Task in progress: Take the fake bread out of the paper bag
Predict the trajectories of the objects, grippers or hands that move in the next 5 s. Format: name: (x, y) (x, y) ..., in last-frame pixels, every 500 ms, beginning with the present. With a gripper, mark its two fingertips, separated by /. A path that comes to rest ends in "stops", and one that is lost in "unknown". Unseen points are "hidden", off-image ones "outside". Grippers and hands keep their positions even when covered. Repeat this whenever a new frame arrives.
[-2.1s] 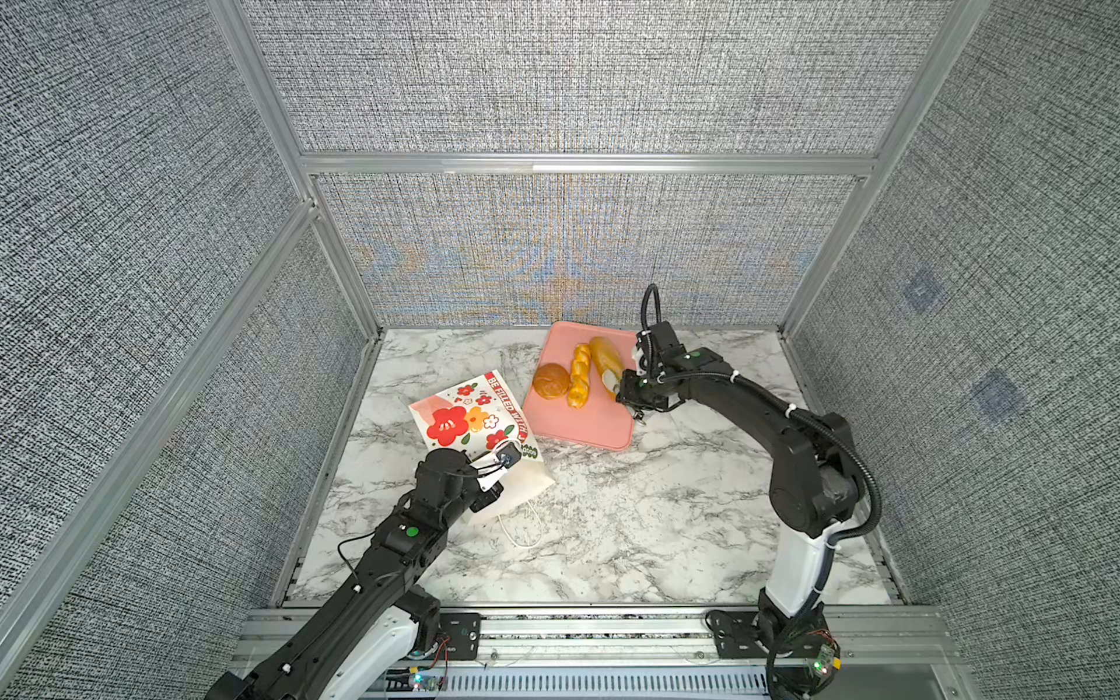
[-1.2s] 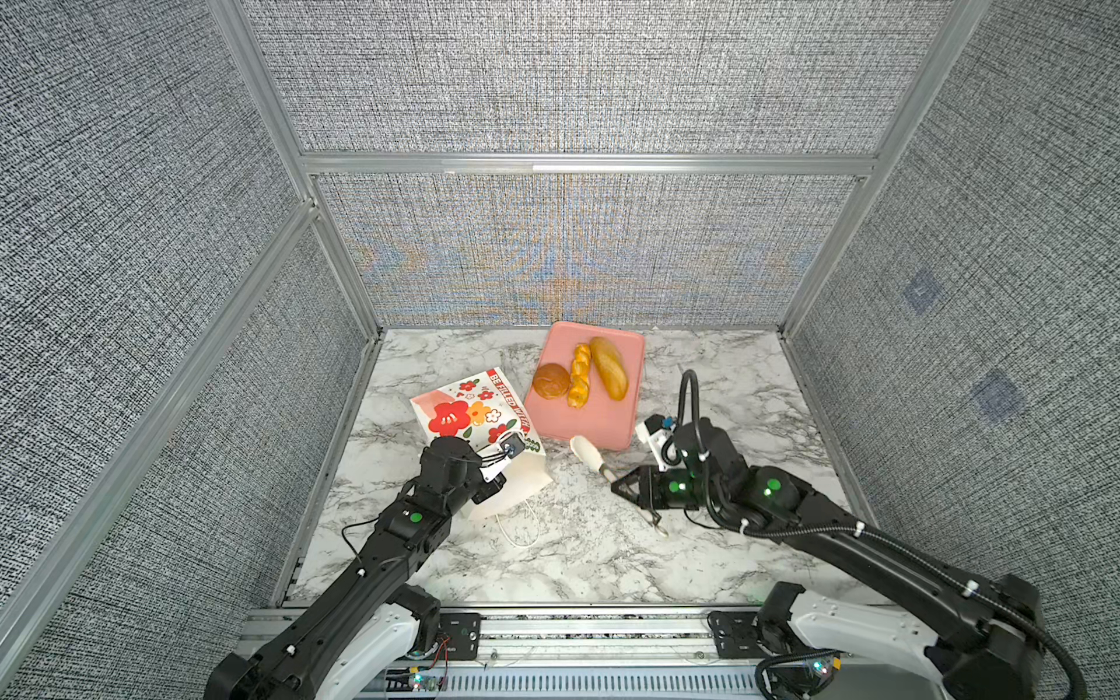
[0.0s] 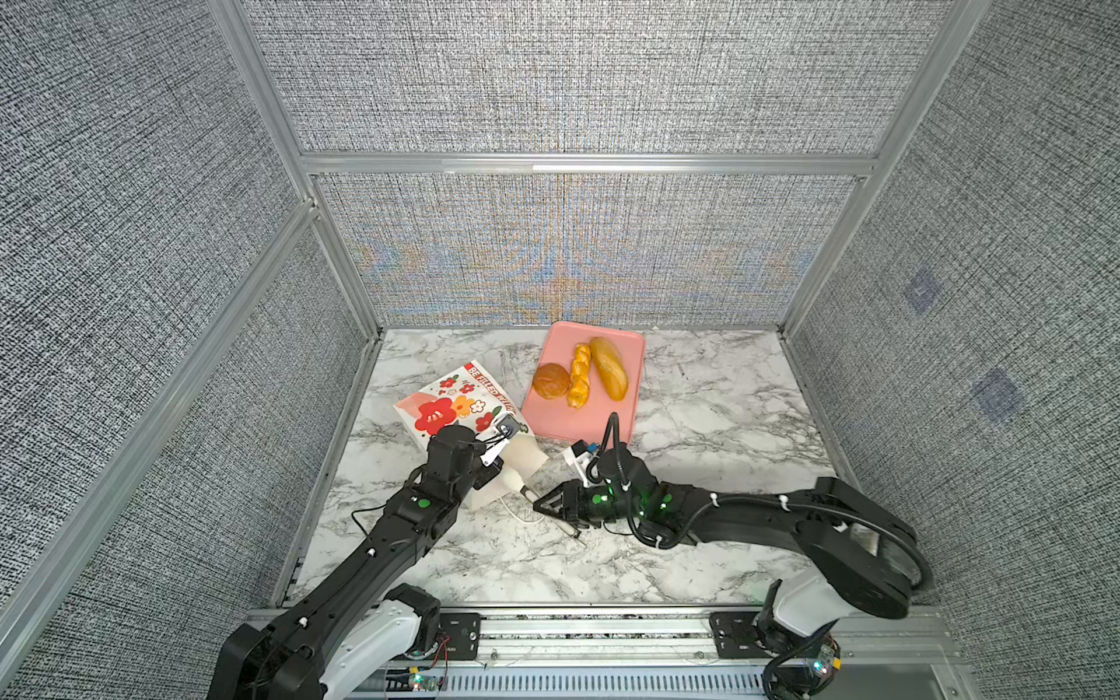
floral paper bag: (471, 429) (470, 429) (468, 429) (464, 428) (459, 427) (447, 425) (442, 426) (446, 429) stops
ring-shaped bread: hidden hidden hidden hidden hidden (503, 459) (550, 436) (568, 409) (580, 396) stops
white-tipped tongs: (535, 497) (520, 483) (505, 471) (505, 472) (521, 482) (545, 489) (594, 472) (604, 440) (615, 423) (629, 425) (623, 431)
robot's left gripper: (487, 435)/(488, 436) (488, 436)/(489, 437) (489, 438)/(489, 439) (487, 441)/(488, 441) (476, 433)/(477, 434) (467, 429)/(467, 430) (463, 429)/(463, 430) (468, 435)/(469, 435) (471, 438)/(472, 439) stops
robot's right gripper: (534, 507)/(543, 511) (505, 479)/(515, 487) (489, 466)/(498, 475) (490, 474)/(494, 477) (521, 490)/(525, 492) (549, 507)/(555, 507) (616, 479)/(623, 478) (622, 431)/(628, 433) (616, 436)/(629, 440) (632, 440)/(640, 442) (620, 434)/(625, 436)

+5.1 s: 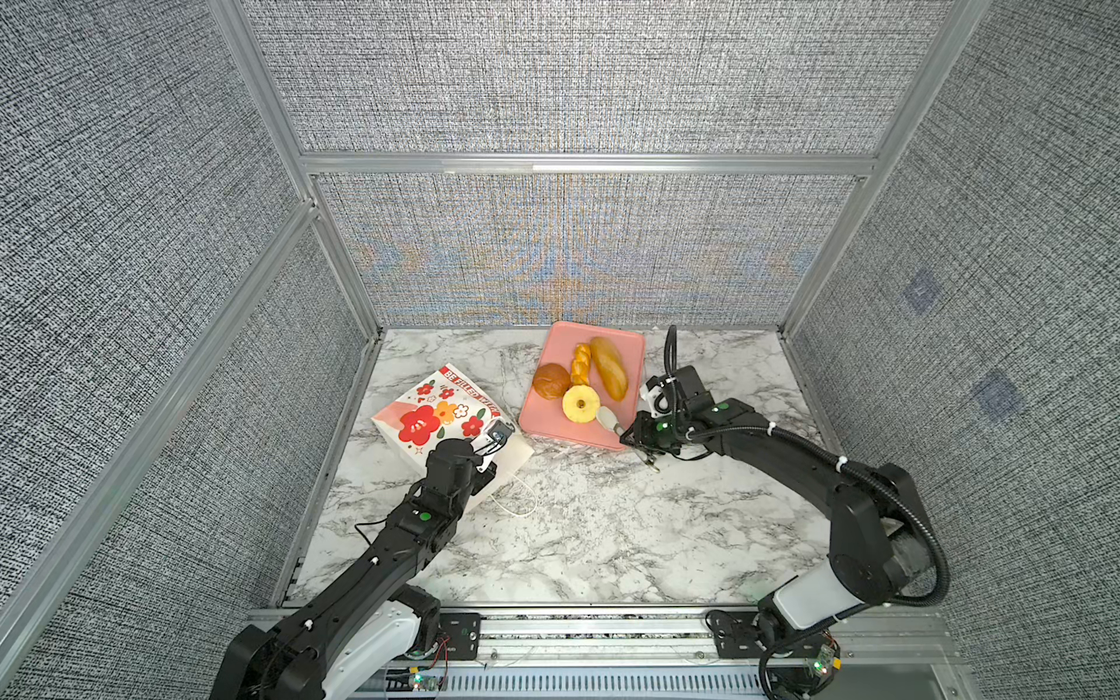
ring-shaped bread: (581, 404) (608, 403) (602, 407) (601, 409) (603, 415) (603, 418) (597, 408) stops
white-tipped tongs: (621, 432) (635, 447) (632, 417) (625, 407) (633, 438) (637, 453) (616, 455) (573, 501) (527, 483) (513, 467) (507, 463)
robot's right gripper: (622, 441)/(628, 442) (636, 460)/(642, 461) (635, 407)/(641, 408) (625, 421)/(631, 422) (636, 455)/(642, 456) (637, 464)/(644, 465) (629, 458)/(635, 459) (576, 518)/(581, 517) (524, 486)/(530, 485) (510, 472)/(521, 469) (509, 468)/(521, 463)

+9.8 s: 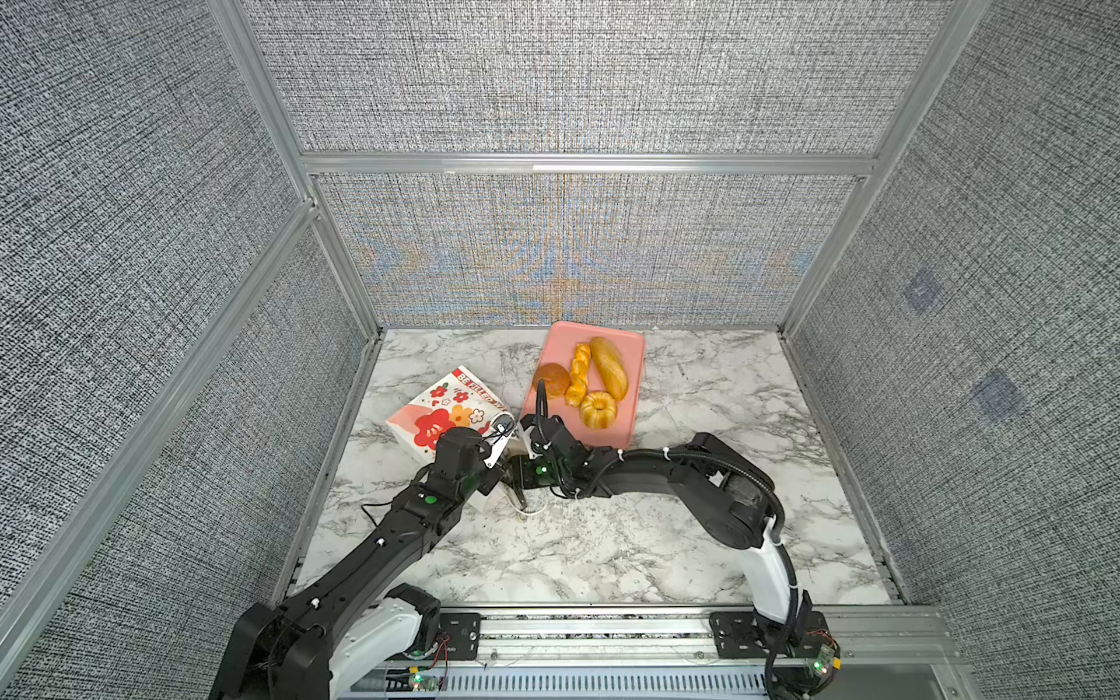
robot's right gripper: (498, 477)/(513, 475) (505, 498)/(523, 492) (500, 490)/(514, 485) (495, 487)/(511, 480) (521, 513)/(540, 501) (519, 510)/(532, 503) (515, 496)/(522, 492) (533, 517)/(548, 512) (512, 499)/(524, 496) (513, 505)/(525, 502) (510, 495)/(516, 492)

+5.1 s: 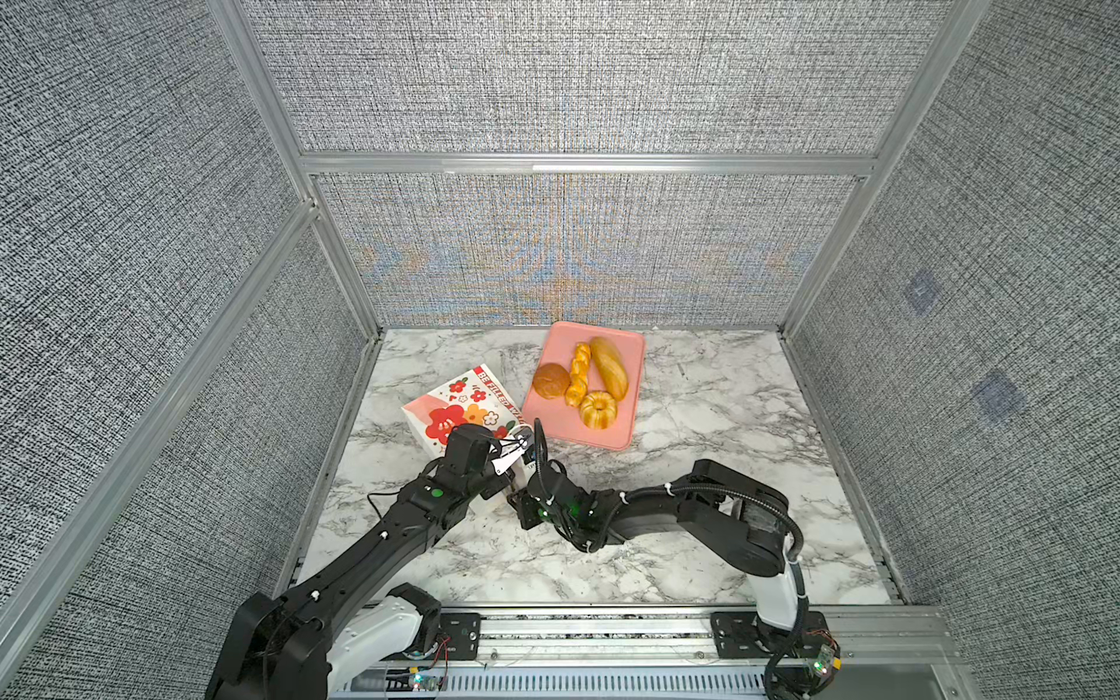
white-tipped tongs: (515, 486) (519, 488) (524, 488) (530, 493) (537, 500) (535, 499) (533, 499) (527, 499) (528, 500) (533, 490) (544, 488)
robot's left gripper: (502, 451)/(503, 452) (504, 452)/(504, 453) (505, 451)/(506, 451) (505, 445)/(505, 446) (503, 442)/(503, 442) (502, 441)/(503, 442) (504, 440)/(504, 441) (503, 440)/(504, 441) (502, 438)/(502, 439) (503, 438)/(504, 439) (498, 419)/(498, 420)
robot's right gripper: (511, 496)/(518, 493) (519, 492)/(526, 489) (529, 499)/(536, 495) (549, 513)/(556, 509) (557, 525)/(574, 514) (547, 512)/(571, 496) (540, 516)/(563, 501) (533, 517)/(545, 508) (536, 513)/(545, 507) (542, 501)/(550, 496) (556, 510)/(565, 505)

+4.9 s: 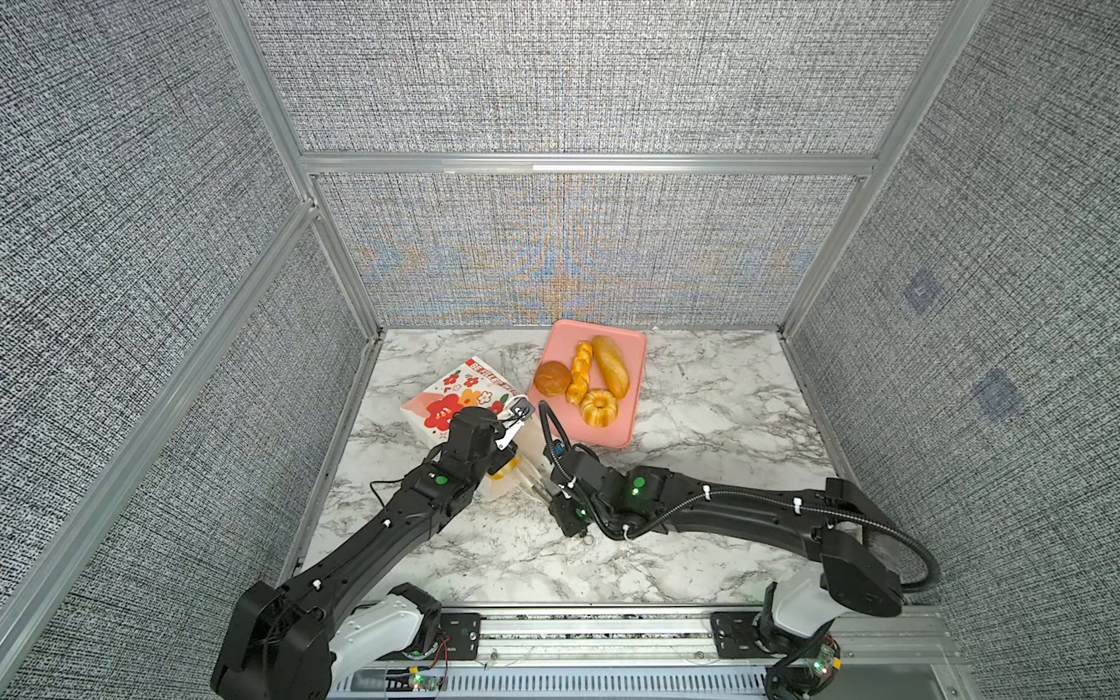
striped yellow bread roll: (499, 462) (527, 460) (547, 441) (568, 422) (571, 416) (567, 414) (564, 411) stops
white-tipped tongs: (541, 488) (565, 485) (586, 469) (608, 454) (608, 445) (601, 438) (597, 431) (596, 430) (597, 432) (599, 434) (591, 418)
robot's left gripper: (498, 422)/(499, 423) (493, 407)/(493, 408) (487, 409)/(487, 410) (479, 423)/(480, 424) (474, 427)/(475, 427) (474, 429)/(475, 430) stops
robot's right gripper: (553, 507)/(561, 502) (582, 509)/(591, 504) (662, 449)/(672, 448) (634, 458)/(642, 458) (613, 456)/(622, 457) (602, 448)/(611, 450) (600, 441)/(609, 443) (598, 431)/(613, 434) (609, 427)/(619, 429) (608, 440)/(616, 441) (594, 420)/(602, 421)

